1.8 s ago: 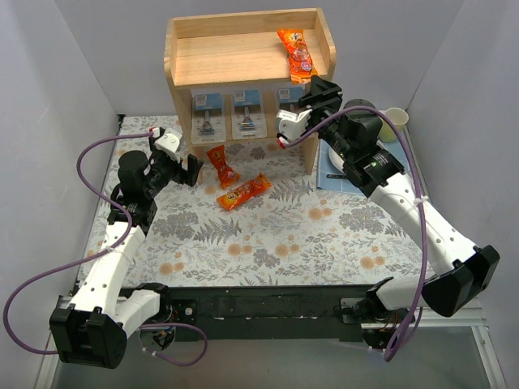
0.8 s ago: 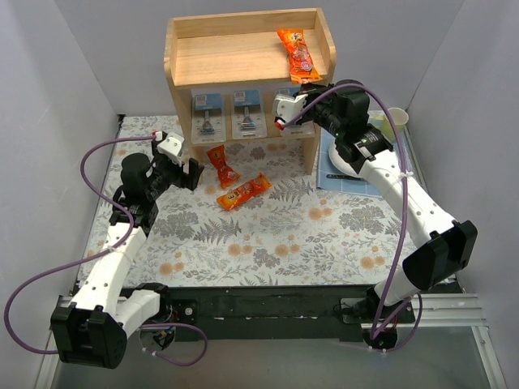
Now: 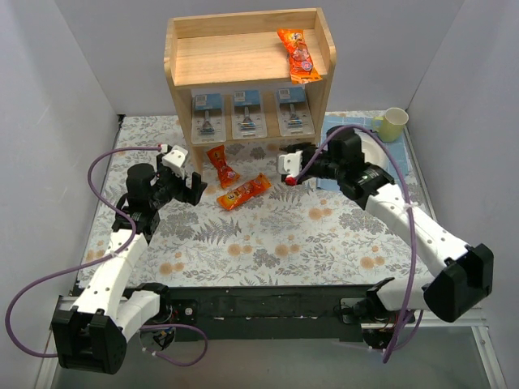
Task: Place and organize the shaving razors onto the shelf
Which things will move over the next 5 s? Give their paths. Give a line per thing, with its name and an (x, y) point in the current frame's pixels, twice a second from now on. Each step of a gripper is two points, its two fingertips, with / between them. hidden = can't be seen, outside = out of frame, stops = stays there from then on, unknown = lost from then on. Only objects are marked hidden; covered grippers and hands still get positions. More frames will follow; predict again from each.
orange razor pack: (243, 192) (243, 192) (242, 191) (240, 193) (236, 195) (234, 197) (234, 202) (236, 215) (236, 215) (235, 210) (235, 205)
robot's left gripper: (186, 171)/(207, 183) (185, 181)/(206, 193) (186, 184)/(207, 195) (190, 190)/(213, 199) (203, 207)/(223, 204) (215, 207)/(227, 204) (221, 202)/(222, 202) (223, 214)/(224, 215) (222, 214)/(222, 215) (222, 209)/(223, 210) (222, 209)/(222, 210)
robot's right gripper: (278, 165)/(279, 149) (263, 192)/(259, 178) (258, 200)/(254, 188) (253, 198)/(253, 198) (255, 198)/(255, 198) (250, 204)/(250, 204) (246, 206)/(246, 206) (260, 207)/(261, 197) (257, 228)/(256, 215) (253, 223)/(254, 212) (252, 219)/(252, 206)

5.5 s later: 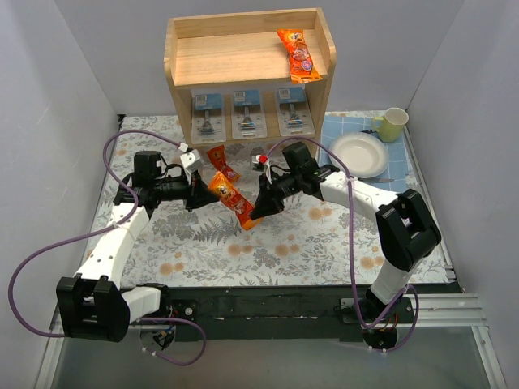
orange razor pack: (234, 200) (239, 155) (239, 72) (247, 40) (249, 37) (250, 38) (238, 53) stops
robot's left gripper: (219, 197)/(220, 199) (170, 152)/(185, 158) (167, 156)/(182, 162) (170, 163)/(185, 170) (170, 169)/(185, 175) (172, 170)/(187, 176) (169, 170)/(184, 175) (181, 111)/(183, 112) (204, 65)/(206, 66) (185, 75)/(187, 76) (183, 86)/(186, 88)
robot's right gripper: (250, 215)/(250, 215) (252, 174)/(252, 174) (250, 115)/(250, 115) (248, 71)/(248, 71) (252, 71)/(252, 71) (252, 72)/(252, 72) (250, 75)/(252, 68) (254, 76)/(257, 66) (260, 76)/(266, 59) (262, 73)/(269, 54) (251, 68)/(254, 55)

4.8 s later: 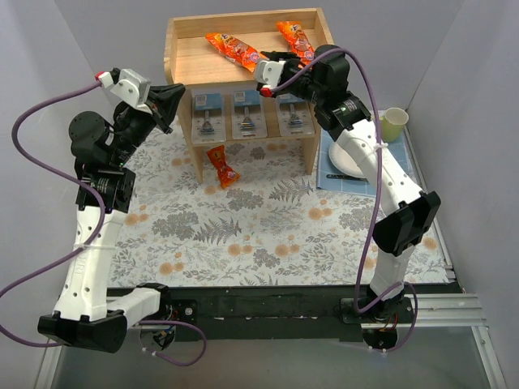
orange razor pack: (237, 52) (231, 51) (239, 48) (244, 48) (247, 49) stops
orange razor pack: (222, 166) (222, 166) (222, 166) (222, 166) (222, 166) (222, 166) (222, 166) (222, 166) (222, 166) (222, 167) (233, 175)
robot's left gripper: (182, 83)/(184, 85) (186, 95)/(189, 97) (184, 102)/(187, 104) (185, 103)/(188, 105) (184, 104)/(188, 107) (167, 107)/(191, 117) (155, 153)/(180, 154) (137, 176)/(161, 171) (129, 182)/(152, 173) stops
robot's right gripper: (255, 71)/(261, 53) (240, 72)/(240, 72) (233, 75)/(233, 75) (242, 73)/(242, 73) (245, 77)/(243, 64) (261, 141)/(263, 124) (254, 220)/(252, 196) (242, 208)/(240, 188) (234, 188)/(231, 173) (229, 189)/(225, 180) (234, 189)/(234, 189)

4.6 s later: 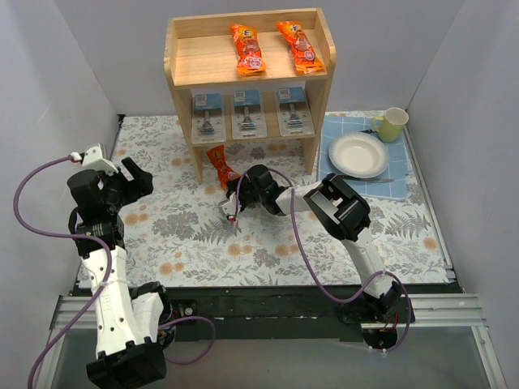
orange razor pack: (223, 168) (236, 178) (221, 150) (193, 64) (188, 53) (192, 65) (205, 56) (212, 58) (207, 68) (197, 69) (189, 65)
robot's right gripper: (228, 187)/(227, 184) (236, 180)/(236, 180) (222, 139)/(222, 139) (195, 41)/(195, 41) (192, 32)/(192, 32) (194, 60)/(194, 60) (203, 44)/(203, 44) (204, 59)/(204, 59) (199, 83)/(199, 83) (188, 75)/(188, 75) (181, 82)/(181, 82)

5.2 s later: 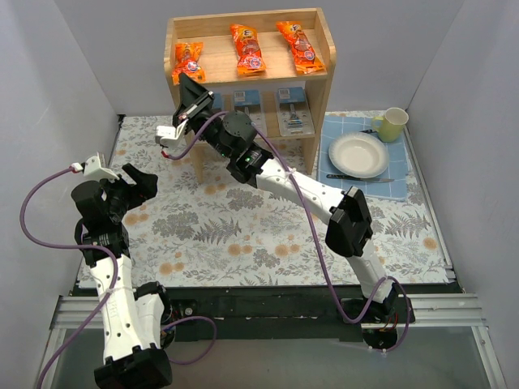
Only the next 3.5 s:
robot's left gripper: (134, 184)/(155, 174) (134, 184)/(155, 174) (133, 184)/(154, 175) (133, 185)/(154, 175) (132, 186)/(153, 176) (137, 181)/(162, 172) (149, 180)/(173, 177) (149, 179)/(174, 180)
robot's right gripper: (180, 75)/(180, 75) (180, 76)/(180, 76) (181, 74)/(181, 74) (180, 74)/(180, 73) (176, 80)/(178, 69) (195, 144)/(198, 121) (258, 190)/(277, 163) (282, 200)/(304, 175)

